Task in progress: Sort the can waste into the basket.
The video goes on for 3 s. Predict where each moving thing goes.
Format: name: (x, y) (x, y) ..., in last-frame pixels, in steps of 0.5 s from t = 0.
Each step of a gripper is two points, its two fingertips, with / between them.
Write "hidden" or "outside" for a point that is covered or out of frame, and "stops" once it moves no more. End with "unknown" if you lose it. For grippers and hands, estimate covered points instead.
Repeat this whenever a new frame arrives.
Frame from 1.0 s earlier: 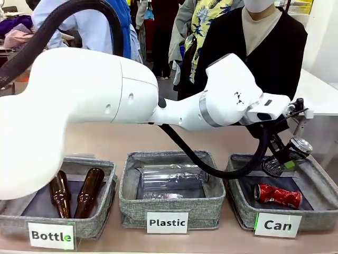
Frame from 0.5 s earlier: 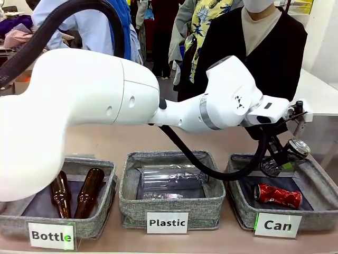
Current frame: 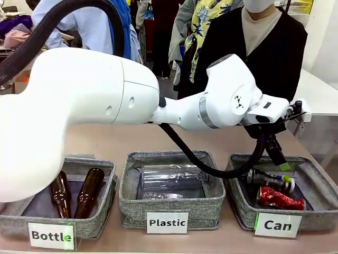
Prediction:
robot's left gripper: (288, 169)/(282, 152) (275, 149)/(266, 132) (217, 129)/(206, 118) (120, 107)/(111, 114) (65, 119)/(65, 133) (68, 121)/(66, 135) (68, 121)/(66, 135)
robot's right gripper: outside outside outside (247, 148)/(237, 135) (225, 134)/(223, 112) (228, 135)/(228, 112) (227, 134)/(227, 111)

